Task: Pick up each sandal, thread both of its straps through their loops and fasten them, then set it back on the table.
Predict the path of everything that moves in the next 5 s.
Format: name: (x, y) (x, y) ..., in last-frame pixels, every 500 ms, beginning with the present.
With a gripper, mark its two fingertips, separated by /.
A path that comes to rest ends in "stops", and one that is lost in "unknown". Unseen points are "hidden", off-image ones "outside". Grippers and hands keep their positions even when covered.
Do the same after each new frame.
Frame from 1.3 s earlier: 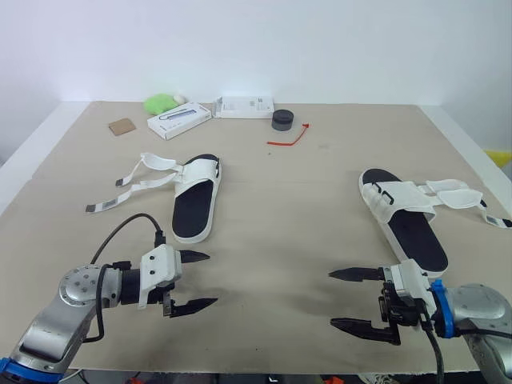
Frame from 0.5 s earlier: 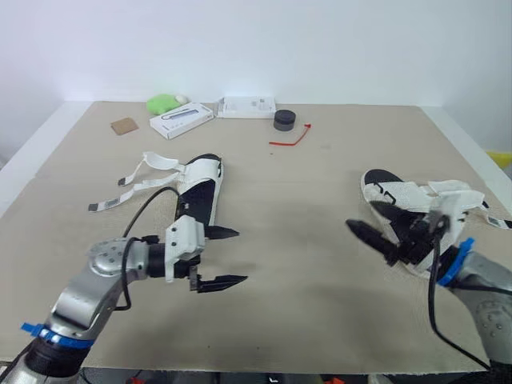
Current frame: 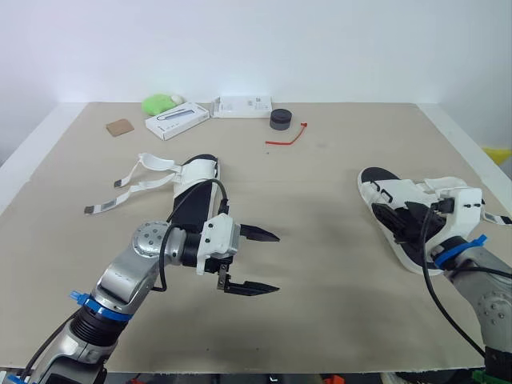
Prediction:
white sandal with black insole: (406, 218) (404, 215) (402, 212) (388, 215) (327, 241) (290, 255) (292, 251) stops
left gripper: (280, 239)/(280, 289) (277, 232)/(281, 279) (273, 225)/(282, 269) (267, 222)/(279, 263) (251, 231)/(259, 275) (241, 237)/(246, 282) (239, 237)/(245, 281) (237, 237)/(243, 280) (236, 232)/(242, 274) (238, 228)/(246, 269) (248, 242)/(250, 253)
right gripper: (402, 202)/(372, 205) (396, 201)/(373, 203) (390, 200)/(374, 201) (376, 209)/(365, 208) (326, 251)/(321, 254) (297, 276)/(295, 281) (299, 274)/(297, 278) (308, 261)/(305, 287) (320, 238)/(323, 270) (315, 223)/(320, 260) (311, 216)/(315, 256)

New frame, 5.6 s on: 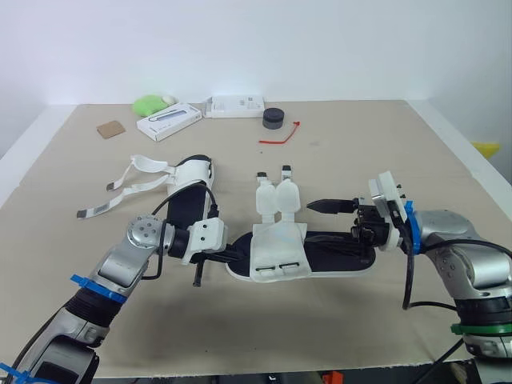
right gripper: (306, 206)/(305, 239) (294, 195)/(299, 199) (290, 185)/(300, 199) (274, 176)/(287, 193) (278, 162)/(281, 168) (277, 162)/(278, 164) (264, 210)/(266, 216) (273, 243)/(274, 246) (287, 259)/(289, 273) (300, 275)/(304, 299) (309, 287)/(312, 317)

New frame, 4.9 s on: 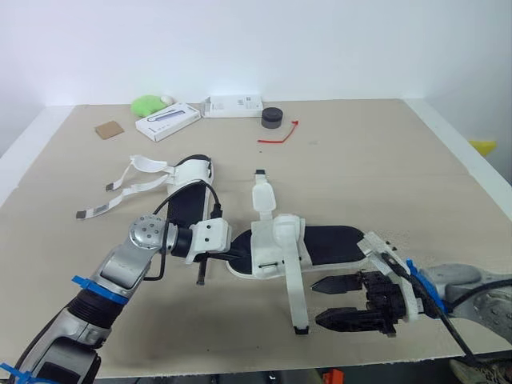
right gripper: (311, 287)/(315, 320) (299, 285)/(301, 305) (287, 284)/(286, 289) (282, 259)/(280, 261) (278, 228)/(277, 230) (279, 228)/(278, 230) (283, 233)/(281, 234) (283, 239)/(282, 240) stops

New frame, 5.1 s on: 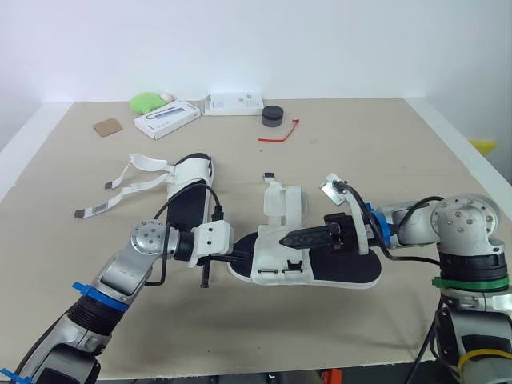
right gripper: (281, 240)/(279, 242) (280, 239)/(278, 241) (280, 239)/(278, 241) (282, 244)/(280, 245) (283, 249)/(281, 251) (279, 249)/(277, 251) (275, 250)/(274, 253) (275, 254)/(274, 257) (278, 242)/(270, 251) (278, 229)/(275, 231) (278, 245)/(277, 247)

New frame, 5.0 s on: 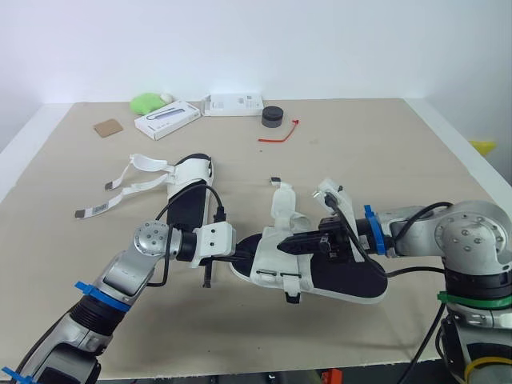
white sandal with black insole: (304, 262) (304, 262) (304, 262) (304, 262) (303, 257) (300, 247) (297, 236) stops
left gripper: (250, 257)/(250, 260) (251, 257)/(250, 260) (251, 257)/(250, 260) (251, 257)/(250, 260) (250, 255)/(249, 258) (249, 250)/(248, 253) (249, 245)/(248, 248) (249, 242)/(248, 246) stops
right gripper: (278, 245)/(277, 247) (279, 256)/(278, 258) (290, 253)/(284, 272) (304, 252)/(296, 277) (309, 251)/(304, 266) (297, 243)/(294, 250) (288, 234)/(286, 236) (308, 226)/(303, 238) (326, 243)/(330, 262) (307, 258)/(301, 279) (293, 269)/(288, 277)

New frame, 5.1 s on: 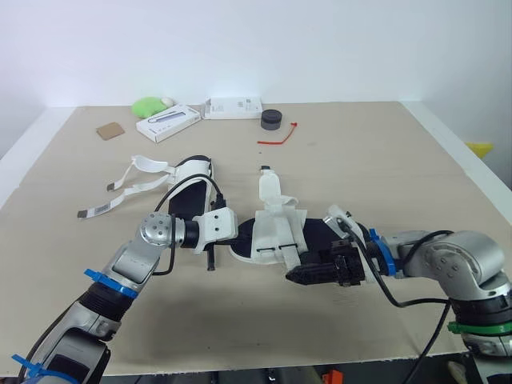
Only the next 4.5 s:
right gripper: (290, 271)/(286, 277) (291, 279)/(290, 282) (293, 309)/(291, 312) (298, 316)/(296, 319) (299, 312)/(298, 329) (311, 293)/(304, 300) (302, 299)/(284, 267) (285, 295)/(277, 279) (270, 269)/(270, 261) (270, 216)/(269, 212)

